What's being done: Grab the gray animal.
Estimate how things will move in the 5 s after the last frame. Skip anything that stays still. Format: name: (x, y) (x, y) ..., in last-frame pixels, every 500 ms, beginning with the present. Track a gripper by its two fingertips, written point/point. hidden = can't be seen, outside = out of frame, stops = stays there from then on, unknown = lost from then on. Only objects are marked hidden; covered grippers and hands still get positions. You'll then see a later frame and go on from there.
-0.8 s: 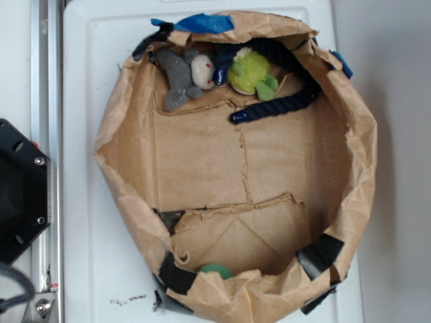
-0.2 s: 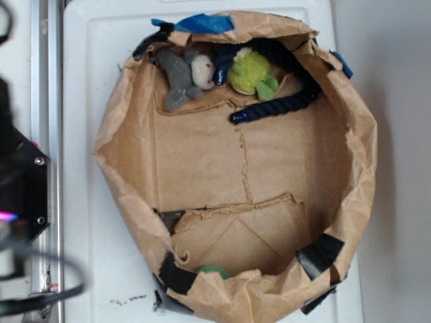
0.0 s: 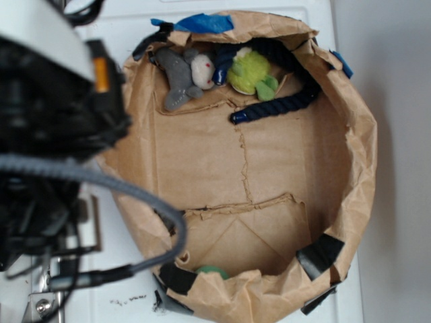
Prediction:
robot's right gripper: (89, 120)/(93, 224) (154, 106)/(157, 194) (187, 118)/(190, 198) (224, 112)/(222, 186) (212, 102)/(207, 169) (201, 97)/(199, 159) (196, 65)/(198, 130) (191, 55)/(202, 119) (187, 58)/(197, 121) (199, 61)/(209, 121) (204, 56)/(214, 115)

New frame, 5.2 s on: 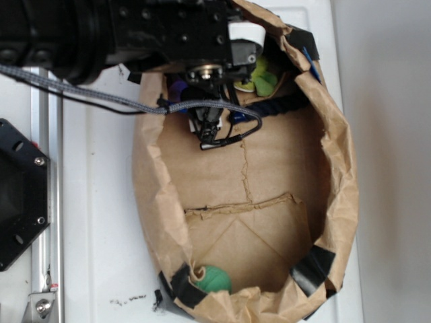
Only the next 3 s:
gray plush animal: (185, 77) hidden hidden hidden hidden (179, 96) (186, 119)
robot's right gripper: (202, 53)/(212, 113) (196, 42)/(205, 103) (197, 36)/(206, 94) (198, 39)/(206, 84) (198, 42)/(205, 83) (167, 72)/(174, 119) (186, 97)/(194, 150)

